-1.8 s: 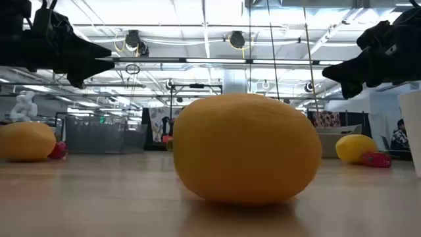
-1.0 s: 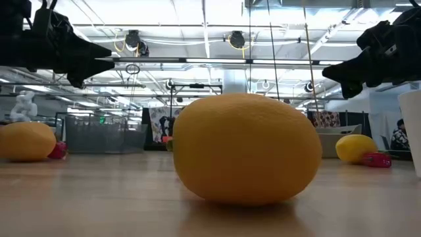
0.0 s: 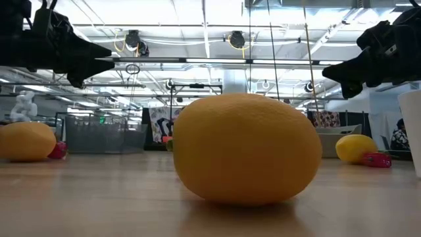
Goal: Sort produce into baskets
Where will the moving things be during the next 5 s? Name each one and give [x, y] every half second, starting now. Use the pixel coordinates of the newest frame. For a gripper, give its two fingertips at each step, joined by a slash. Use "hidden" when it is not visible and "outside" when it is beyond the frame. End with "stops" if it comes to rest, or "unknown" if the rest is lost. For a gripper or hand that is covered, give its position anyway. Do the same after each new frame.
yellow lemon: [357, 149] [357, 149] [357, 149] [357, 149] [357, 149] [357, 149] [357, 149] [357, 149] [356, 149] [354, 149] [348, 146]
robot's left gripper: [115, 67]/[111, 56] [115, 67]/[111, 56] [115, 67]/[111, 56] [115, 59]/[112, 46] [116, 58]/[113, 44] [133, 39]/[131, 31] [152, 57]/[151, 55] [168, 65]/[169, 61] [180, 72]/[180, 68] stops
robot's right gripper: [323, 72]/[322, 74] [323, 72]/[322, 74] [323, 72]/[322, 74] [322, 66]/[321, 68] [317, 57]/[314, 63] [316, 63]/[312, 76] [346, 94]/[331, 102] [380, 126]/[353, 132] [375, 138]/[349, 138] [376, 150]/[350, 147] [367, 150]/[352, 148]

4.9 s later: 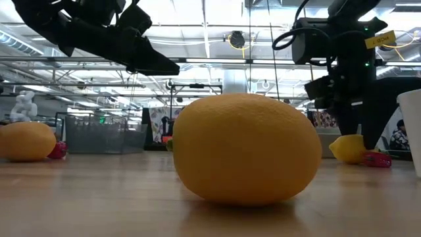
yellow lemon: [352, 149] [332, 130] [312, 110] hidden hidden hidden hidden hidden hidden hidden hidden
robot's left gripper: [180, 72]/[180, 69] [180, 73]/[180, 69] [176, 77]/[175, 75] [160, 71]/[160, 67] [150, 65]/[152, 63] [144, 62]/[147, 60] [141, 70]/[145, 71] [142, 71]/[145, 71] [142, 71]/[145, 71] [142, 71]/[145, 71] [137, 78]/[140, 80]
robot's right gripper: [369, 150]/[351, 148] [339, 131]/[328, 131] [297, 96]/[298, 95] [305, 107]/[312, 104] [297, 106]/[305, 105] [244, 91]/[246, 93] [221, 124]/[221, 123] [223, 143]/[220, 142] [231, 150]/[228, 148] [233, 145]/[231, 144] [252, 104]/[253, 107]

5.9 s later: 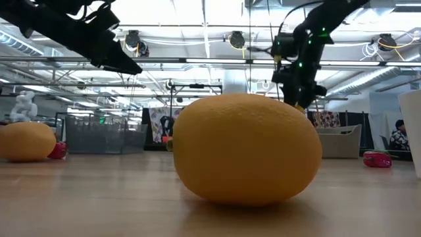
orange: [247, 149] [247, 149] [247, 149] [247, 149] [247, 149] [247, 149] [247, 149] [247, 149] [243, 149] [214, 61] [235, 57]
robot's left gripper: [137, 72]/[142, 70] [137, 74]/[142, 70] [138, 75]/[142, 70] [141, 72]/[144, 67] [137, 86]/[135, 80] [138, 80]/[133, 70] [141, 75]/[136, 65] stops
robot's right gripper: [286, 117]/[296, 118] [287, 120]/[299, 121] [250, 68]/[259, 80] outside/[221, 26] outside/[176, 42] [210, 16]/[206, 81] [255, 49]/[242, 96] [264, 112]/[248, 130] [243, 146]/[233, 147] [209, 49]/[206, 74] [227, 77]/[229, 81]

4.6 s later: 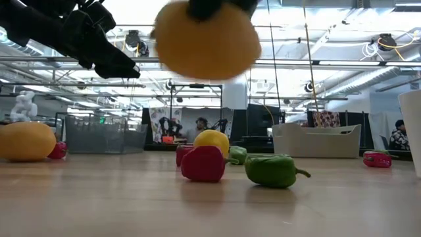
orange: [207, 40] [242, 61] [277, 83] [297, 103] hidden hidden hidden hidden hidden hidden hidden
robot's left gripper: [140, 75]/[135, 65] [140, 76]/[135, 66] [137, 79]/[130, 68] [136, 79]/[129, 68] [128, 90]/[121, 81] [128, 91]/[122, 82] [121, 100]/[118, 97] [114, 90]/[115, 88] [108, 82]/[116, 80] stops
robot's right gripper: [200, 21]/[201, 49] [230, 86]/[232, 88] [271, 85]/[278, 83] [298, 108]/[305, 106] [290, 111]/[302, 111] [286, 109]/[298, 111] [219, 67]/[230, 80] [110, 22]/[126, 47] [37, 67]/[74, 81] [3, 84]/[50, 97] outside/[47, 123]

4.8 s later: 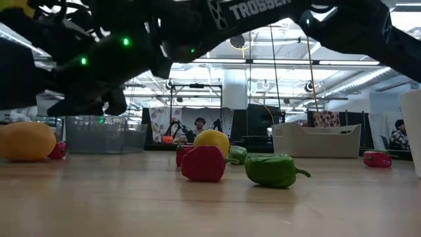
orange: [26, 142] [30, 141] [40, 127] [68, 110] [170, 80] [247, 68] [303, 93] [326, 118] hidden hidden hidden
robot's left gripper: [109, 80]/[117, 79] [110, 79]/[117, 78] [110, 79]/[118, 77] [110, 79]/[118, 77] [110, 79]/[118, 77] [111, 80]/[118, 78] [111, 84]/[118, 82] [113, 83]/[120, 80] [113, 83]/[120, 79] [115, 84]/[119, 79] [123, 77]/[121, 68]
robot's right gripper: outside/[48, 109] [5, 131]/[53, 132] [8, 136]/[47, 138] [57, 76]/[84, 80] [188, 50]/[198, 52] [244, 73]/[250, 68] [297, 98]/[307, 95] [317, 114]/[331, 110] [314, 114]/[329, 109] [254, 79]/[267, 93] [214, 44]/[228, 65]

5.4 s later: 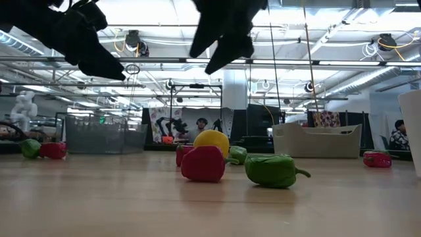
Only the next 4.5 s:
yellow lemon: [211, 146] [211, 146] [211, 146] [211, 146] [211, 146] [211, 146] [211, 142] [210, 119] [243, 95] [276, 76]
small red pepper: [186, 156] [186, 156] [186, 156] [186, 156] [184, 156] [173, 157] stops
small green pepper: [237, 155] [237, 155] [237, 155] [237, 155] [240, 155] [254, 155] stops
robot's right gripper: [191, 57]/[205, 74] [192, 81]/[214, 93] [191, 107]/[218, 111] [190, 127]/[225, 132] [192, 134]/[229, 139] [192, 150]/[229, 153] [195, 152]/[228, 154] [197, 133]/[219, 134] [237, 76]/[250, 75] [284, 87]/[293, 84]

